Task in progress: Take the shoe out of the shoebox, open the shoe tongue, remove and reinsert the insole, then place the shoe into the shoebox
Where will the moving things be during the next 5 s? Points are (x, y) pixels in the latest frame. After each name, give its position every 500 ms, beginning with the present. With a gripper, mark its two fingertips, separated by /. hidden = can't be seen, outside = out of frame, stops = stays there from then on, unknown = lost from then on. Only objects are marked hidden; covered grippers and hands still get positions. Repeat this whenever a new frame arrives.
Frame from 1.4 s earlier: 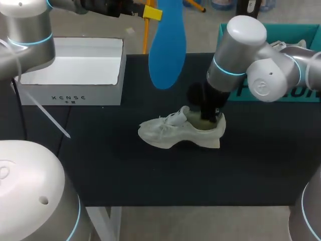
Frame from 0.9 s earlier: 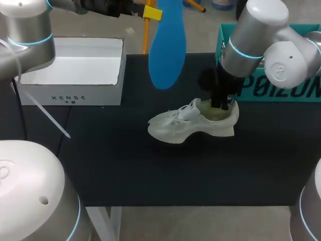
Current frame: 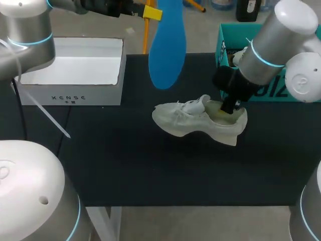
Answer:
white sneaker: (201, 119) (203, 122) (204, 124) (205, 127) (206, 133) stops
robot's right gripper: (222, 113)/(222, 112) (221, 117)/(222, 116) (222, 129)/(223, 129) (226, 135)/(227, 135) (224, 146)/(225, 146) (211, 134)/(226, 136) (216, 119)/(238, 124) (217, 109)/(237, 117) (228, 91)/(239, 107) (231, 78)/(231, 103) (213, 76)/(213, 103)

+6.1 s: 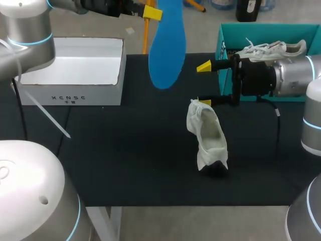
blue and black insole: (168, 39) (172, 49) (161, 73) (161, 75) (183, 76) (167, 94) (177, 94) (186, 94) (193, 93) (193, 96) (193, 99)
robot's left gripper: (161, 16)/(161, 16) (164, 33)/(164, 33) (152, 66)/(152, 66) (152, 68)/(152, 68) (172, 72)/(172, 72) (156, 90)/(156, 90) (167, 93)/(167, 93) (186, 89)/(186, 89) (185, 88)/(185, 88) (186, 97)/(186, 98) (164, 81)/(146, 98)
robot's right gripper: (197, 71)/(197, 97) (197, 71)/(197, 98) (197, 71)/(197, 97) (197, 71)/(197, 97) (197, 71)/(197, 97) (197, 71)/(197, 97) (197, 71)/(197, 97) (197, 71)/(197, 97) (197, 78)/(197, 91) (197, 84)/(197, 86) (197, 84)/(197, 85)

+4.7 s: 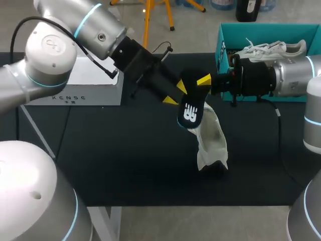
blue and black insole: (193, 98) (193, 99) (193, 99) (193, 99) (195, 100) (199, 101) stops
robot's left gripper: (185, 95)/(179, 102) (154, 67)/(128, 88) (156, 54)/(125, 69) (167, 50)/(135, 58) (176, 46)/(144, 51) (178, 46)/(145, 50) (166, 38)/(134, 45) (132, 60)/(103, 75) (139, 71)/(123, 96) (136, 69)/(126, 96) (142, 83)/(141, 108)
robot's right gripper: (197, 84)/(197, 85) (197, 84)/(197, 85) (197, 84)/(197, 85) (197, 84)/(197, 85) (197, 84)/(197, 85) (204, 86)/(204, 88) stops

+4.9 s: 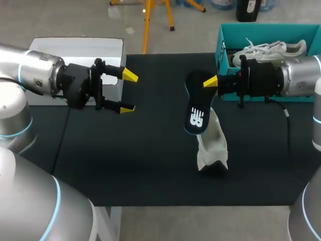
blue and black insole: (200, 101) (200, 101) (200, 101) (200, 101) (200, 101) (199, 103) (194, 105) (188, 107) (186, 108) stops
robot's left gripper: (137, 81)/(135, 107) (166, 85)/(163, 108) (189, 88)/(185, 110) (198, 85)/(194, 103) (198, 90)/(197, 95) (197, 92)/(197, 93) (193, 96)/(192, 97) (186, 96)/(186, 97) (184, 99)/(184, 100) stops
robot's right gripper: (204, 86)/(204, 87) (204, 86)/(204, 87) (204, 86)/(204, 87) (204, 86)/(204, 87) (204, 86)/(204, 87) (203, 86)/(203, 87) (217, 83)/(221, 98) (229, 95)/(245, 109) (238, 107)/(257, 111) (252, 119)/(270, 119) (252, 118)/(270, 119)

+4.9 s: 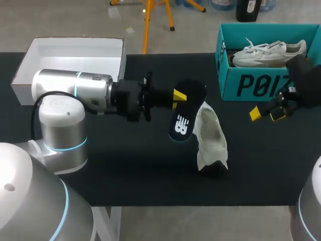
blue and black insole: (187, 109) (187, 109) (179, 121) (190, 136) (205, 141) (211, 141) (212, 140) (213, 137) (211, 140) (212, 139) (211, 136)
robot's left gripper: (186, 100)/(186, 101) (186, 100)/(186, 101) (180, 114)/(180, 115) (191, 132)/(191, 133) (208, 136)/(208, 137) (211, 136)/(210, 137) (211, 136)/(211, 137) (210, 134)/(209, 135) (216, 128)/(211, 141) (211, 137)/(209, 142) (210, 138)/(210, 138)

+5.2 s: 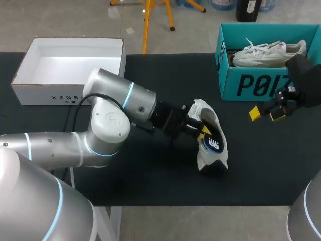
blue and black insole: (211, 135) (212, 136) (212, 135) (211, 133) (211, 132) (212, 132) (212, 131) (210, 130) stops
robot's left gripper: (210, 134)/(210, 135) (214, 133)/(211, 139) (213, 137)/(210, 142) (210, 137)/(209, 137) (214, 136)/(211, 141) (212, 136)/(207, 145) (214, 143)/(213, 144) (213, 138)/(212, 139) (215, 135)/(210, 143) (209, 143)/(209, 143) (210, 135)/(210, 135)

